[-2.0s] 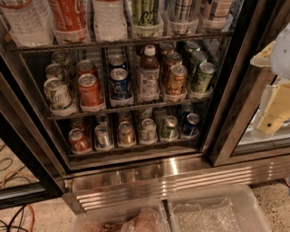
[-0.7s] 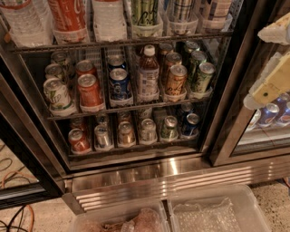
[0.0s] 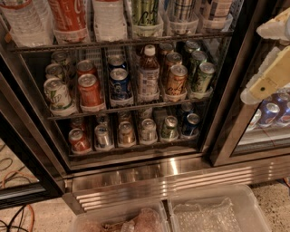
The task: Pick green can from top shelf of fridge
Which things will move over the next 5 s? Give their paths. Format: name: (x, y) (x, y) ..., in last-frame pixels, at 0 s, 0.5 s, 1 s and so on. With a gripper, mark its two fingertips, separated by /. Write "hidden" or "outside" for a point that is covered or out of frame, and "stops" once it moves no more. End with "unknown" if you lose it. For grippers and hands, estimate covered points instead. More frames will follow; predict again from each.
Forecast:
yellow two-finger gripper: (246, 98)/(258, 31) (225, 79)/(249, 20) (204, 61)/(236, 8) (185, 47)/(219, 2) (183, 46)/(217, 2) (160, 49)/(205, 11) (141, 53)/(191, 21) (133, 56)/(183, 20) (128, 55)/(178, 19) (123, 53)/(173, 18) (122, 53)/(173, 14)

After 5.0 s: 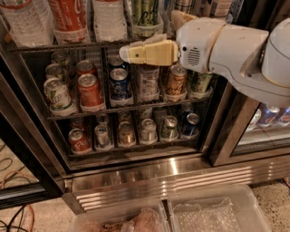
yellow two-finger gripper: (122, 53)/(173, 14) (121, 48)/(169, 13) (121, 43)/(166, 12) (122, 41)/(168, 11) (125, 35)/(171, 6) (123, 28)/(167, 2) (121, 25)/(164, 1) (119, 25)/(159, 2) (120, 22)/(156, 2) (122, 19)/(153, 3) (125, 16)/(150, 4)

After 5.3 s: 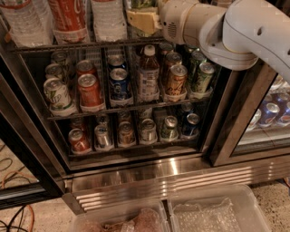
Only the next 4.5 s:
green can: (144, 15) (145, 15) (145, 13) (146, 10) (150, 5) (155, 0) (151, 13) (145, 31) (140, 44) (140, 49)
yellow two-finger gripper: (127, 14)/(148, 4) (128, 13)/(149, 4) (128, 13)/(150, 3) (129, 11)/(151, 2) outside outside outside (124, 49)/(147, 29) (122, 56)/(146, 35) (122, 60)/(145, 40)

